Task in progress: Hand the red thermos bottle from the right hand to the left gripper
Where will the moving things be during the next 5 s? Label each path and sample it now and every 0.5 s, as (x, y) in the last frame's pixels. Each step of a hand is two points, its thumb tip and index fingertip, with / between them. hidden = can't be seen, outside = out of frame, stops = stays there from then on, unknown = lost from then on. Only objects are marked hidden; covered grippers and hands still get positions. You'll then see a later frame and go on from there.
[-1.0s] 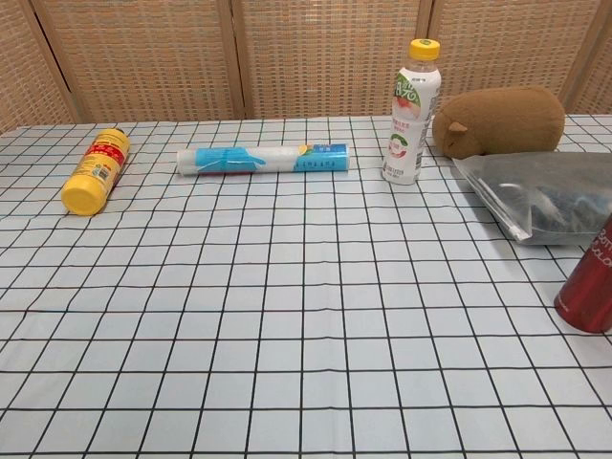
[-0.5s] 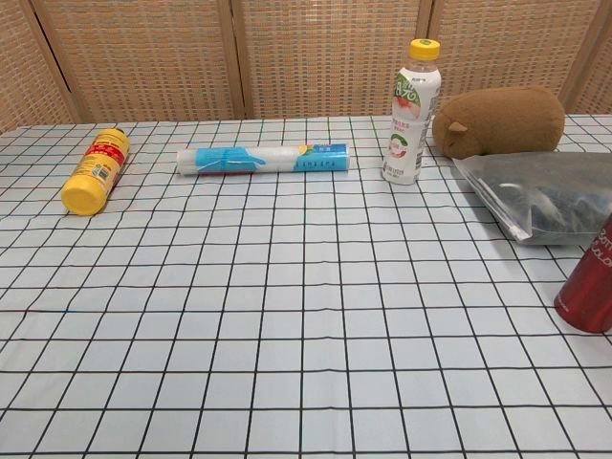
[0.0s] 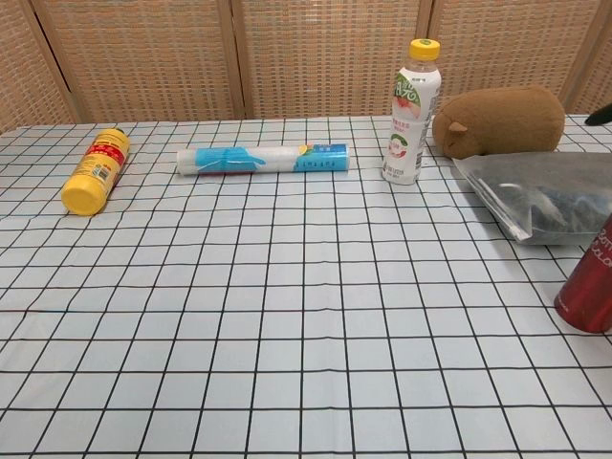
red thermos bottle: (610, 256) (610, 256) (610, 246) (573, 194) (474, 119) (368, 109) (332, 124) (326, 135) (334, 136) (331, 130) (313, 128)
left robot hand: outside outside outside outside (138, 229)/(183, 96) (294, 204)/(312, 94) (335, 202)/(354, 112) (356, 194)/(375, 129) (372, 172)/(379, 143) (369, 165)/(373, 139) (351, 163)/(355, 137)
right robot hand: (610, 184)/(586, 121) (610, 226)/(593, 192) (610, 224)/(605, 193) (579, 172)/(563, 143) (456, 90)/(445, 65) (334, 81)/(332, 55) (294, 98)/(293, 65) (286, 107)/(286, 72) (294, 102)/(281, 53) (318, 109)/(240, 4) outside

